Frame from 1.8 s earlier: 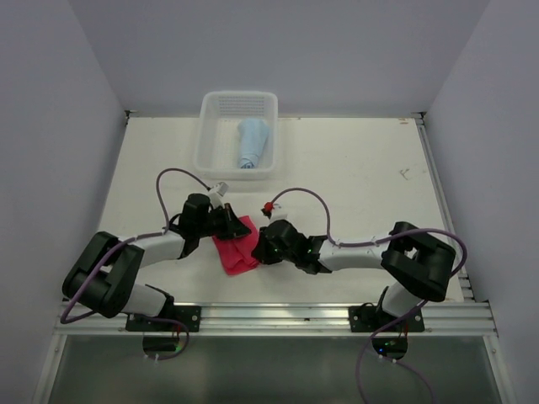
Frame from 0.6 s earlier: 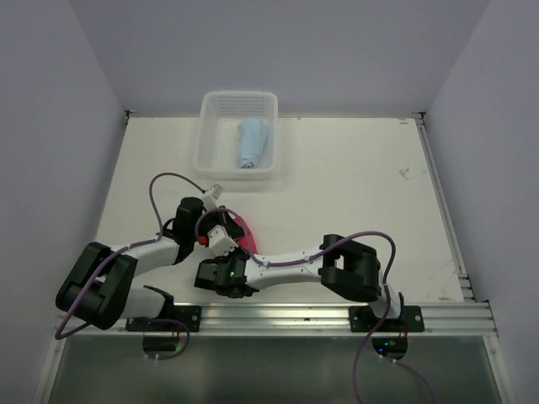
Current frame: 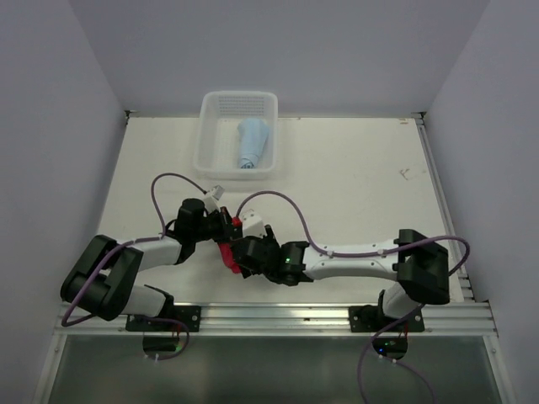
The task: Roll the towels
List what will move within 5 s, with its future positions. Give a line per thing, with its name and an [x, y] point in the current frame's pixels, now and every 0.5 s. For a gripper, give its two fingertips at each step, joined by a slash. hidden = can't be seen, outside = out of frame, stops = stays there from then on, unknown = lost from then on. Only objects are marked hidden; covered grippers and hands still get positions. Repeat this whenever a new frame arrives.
red towel: [237, 246] [238, 246] [237, 247] [235, 244] [236, 242] [236, 242] [236, 242] [236, 242] [233, 240] [230, 238] [226, 236]
robot's left gripper: [247, 233]/[247, 233] [247, 234]/[247, 234] [245, 235]/[245, 235] [241, 206]/[241, 206] [243, 222]/[243, 222] [244, 235]/[244, 235] [242, 236]/[242, 236] [241, 235]/[241, 235] [224, 225]/[244, 220] [205, 235]/[229, 224] [207, 239]/[230, 227]
robot's right gripper: [243, 260]/[263, 249] [244, 251]/[261, 250] [246, 256]/[250, 255] [247, 254]/[252, 252] [246, 253]/[251, 250] [244, 258]/[261, 250] [240, 252]/[262, 245] [240, 259]/[251, 254] [241, 256]/[244, 254] [232, 251]/[236, 250] [229, 252]/[232, 251]

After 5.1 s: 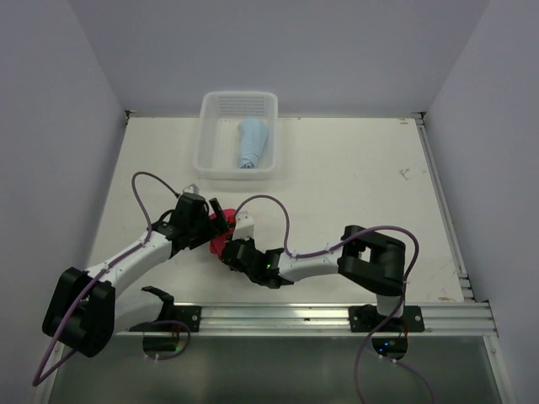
red towel: [226, 236] [224, 233] [224, 233] [227, 233] [225, 232] [224, 199] [218, 145] [220, 135] [223, 151] stops
robot's left gripper: [207, 238]/[231, 226] [210, 232]/[235, 224] [213, 230]/[236, 225] [227, 224]/[233, 223] [222, 223]/[229, 222] [220, 187]/[227, 187] [210, 119]/[217, 119] [217, 125]/[223, 126] [221, 142]/[230, 144] [210, 148]/[233, 148] [207, 120]/[233, 120]
robot's right gripper: [228, 252]/[232, 251] [223, 252]/[227, 250] [223, 252]/[226, 250] [226, 257]/[240, 250] [265, 246]/[283, 239] [291, 237]/[311, 234] [295, 227]/[315, 225] [299, 222]/[318, 222] [303, 220]/[322, 221] [305, 217]/[323, 219] [305, 205]/[325, 206]

